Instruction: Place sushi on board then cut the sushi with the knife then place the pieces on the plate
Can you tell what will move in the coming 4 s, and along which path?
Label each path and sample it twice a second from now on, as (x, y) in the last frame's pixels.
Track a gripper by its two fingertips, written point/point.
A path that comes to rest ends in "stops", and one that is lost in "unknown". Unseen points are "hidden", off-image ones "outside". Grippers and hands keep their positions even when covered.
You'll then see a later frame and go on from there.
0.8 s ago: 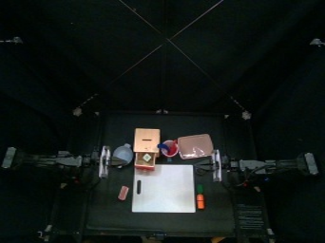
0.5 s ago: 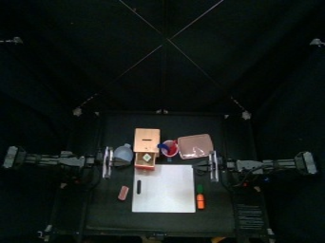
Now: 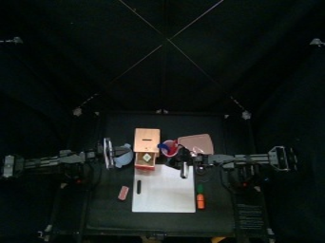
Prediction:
robot's right gripper: (166, 165)/(166, 165) (148, 166)/(151, 155) (142, 161)/(149, 152) (141, 163)/(148, 155) (141, 161)/(149, 153) (141, 161)/(149, 153) (140, 161)/(148, 153) (140, 161)/(146, 154) (141, 159)/(147, 151)

